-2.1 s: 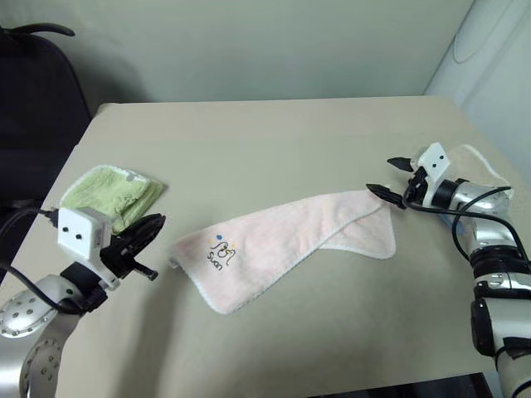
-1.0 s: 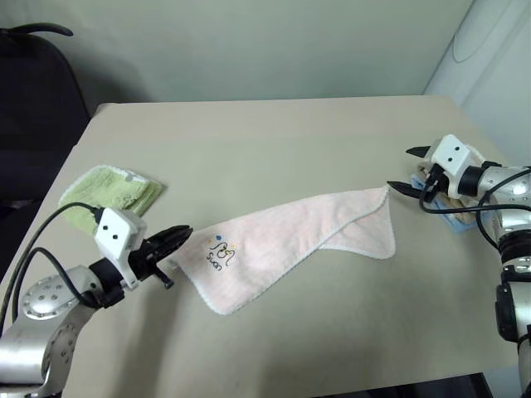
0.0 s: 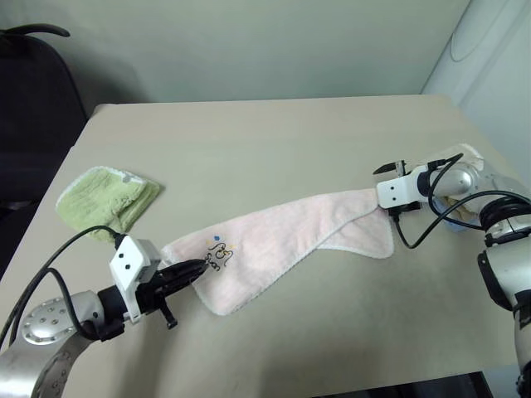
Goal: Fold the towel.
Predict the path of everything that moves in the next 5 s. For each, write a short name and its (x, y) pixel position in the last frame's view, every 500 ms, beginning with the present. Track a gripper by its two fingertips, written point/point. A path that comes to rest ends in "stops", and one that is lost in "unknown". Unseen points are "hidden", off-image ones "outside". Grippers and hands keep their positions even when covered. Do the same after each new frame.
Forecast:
pink towel: (280, 238) (280, 238) (280, 238) (280, 238) (280, 238) (280, 238) (280, 238) (282, 233) (286, 193) (284, 113) (295, 203)
left gripper: (205, 260)/(208, 264) (205, 257)/(209, 261) (207, 266)/(209, 271) (213, 281)/(212, 295) (221, 294)/(218, 321) (230, 302)/(224, 340) (231, 299)/(228, 322) (222, 276)/(222, 281) (185, 154)/(189, 157) (150, 69)/(154, 72) (172, 221)/(175, 226)
right gripper: (373, 173)/(378, 205) (375, 181)/(379, 198) (375, 189)/(377, 194) (376, 188)/(378, 192) (379, 187)/(381, 190) (381, 187)/(383, 190) (381, 191)/(383, 194) (382, 190)/(385, 192) (402, 154)/(403, 158) (431, 91)/(429, 96) (422, 195)/(421, 201)

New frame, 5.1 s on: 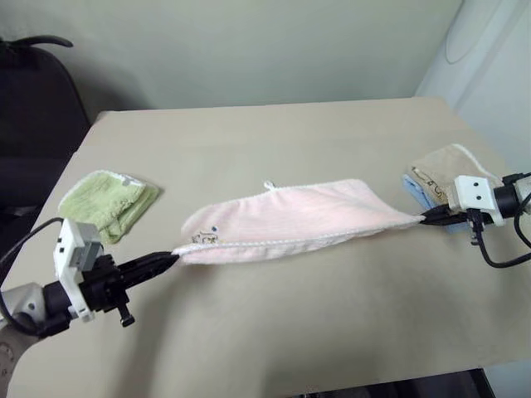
pink towel: (297, 221) (290, 225) (281, 221) (276, 218) (276, 218) (276, 218) (276, 218) (276, 218) (275, 218) (290, 213) (290, 214)
left gripper: (176, 252)/(179, 256) (175, 249)/(178, 253) (173, 234)/(176, 237) (168, 226)/(180, 231) (154, 221)/(183, 232) (148, 206)/(182, 223) (197, 209)/(222, 235) (202, 213)/(228, 240) (206, 218)/(233, 245) (209, 218)/(235, 244) (212, 218)/(238, 243)
right gripper: (421, 216)/(420, 221) (400, 203)/(399, 209) (373, 183)/(374, 188) (359, 167)/(359, 178) (370, 155)/(362, 177) (385, 150)/(368, 170) (377, 188)/(378, 192) (368, 189)/(372, 195) (359, 190)/(365, 198) (368, 168)/(372, 174) (341, 173)/(344, 177)

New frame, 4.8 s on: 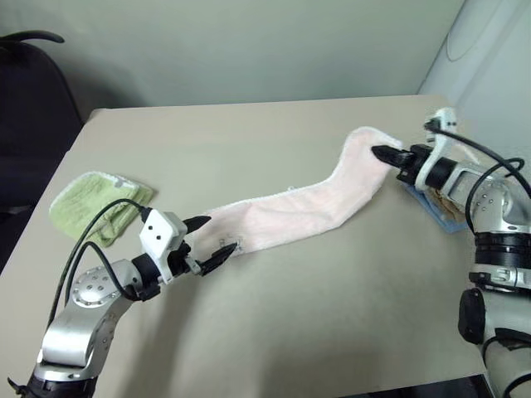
pink towel: (300, 209) (275, 221) (275, 221) (275, 221) (275, 221) (275, 221) (280, 221) (274, 222) (267, 222) (270, 220) (274, 218)
left gripper: (212, 217)/(237, 243) (212, 218)/(238, 244) (212, 220)/(238, 245) (206, 225)/(233, 247) (178, 234)/(203, 232) (212, 255)/(213, 259) (227, 225)/(222, 239) (213, 233)/(212, 239) (216, 236)/(213, 240) (256, 232)/(247, 231) (296, 227)/(281, 221)
right gripper: (371, 148)/(374, 153) (295, 211)/(298, 212) (297, 207)/(286, 222) (295, 206)/(290, 235) (295, 212)/(296, 215) (294, 180)/(295, 182) (297, 149)/(298, 153) (297, 144)/(297, 147) (299, 143)/(299, 147) (309, 143)/(309, 146) (320, 142)/(320, 145)

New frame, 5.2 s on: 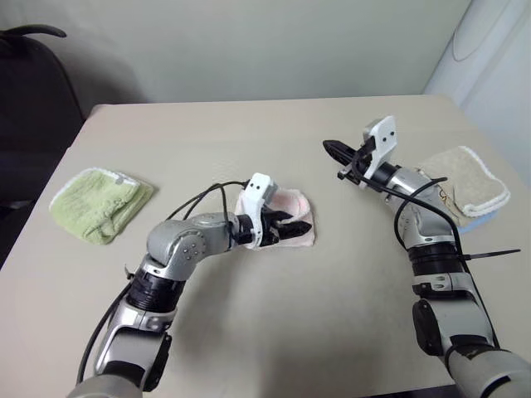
pink towel: (275, 217) (276, 217) (276, 219) (276, 221) (276, 221) (253, 203) (190, 158) (126, 113) (81, 155) (89, 206) (80, 207)
left gripper: (312, 226)/(295, 217) (273, 198)/(265, 196) (248, 196)/(251, 199) (242, 210)/(243, 213) (235, 202)/(233, 207) (236, 197)/(232, 203) (173, 155)/(172, 161) (110, 113)/(112, 120) (72, 165)/(75, 172) (86, 221)/(89, 229) (61, 223)/(64, 234)
right gripper: (324, 142)/(324, 145) (306, 164)/(306, 167) (288, 198)/(289, 200) (290, 206)/(291, 209) (303, 181)/(304, 183) (304, 179)/(304, 181) (307, 175)/(308, 178) (311, 172)/(311, 175) (309, 171)/(309, 174) (306, 173)/(307, 176) (307, 178)/(307, 181)

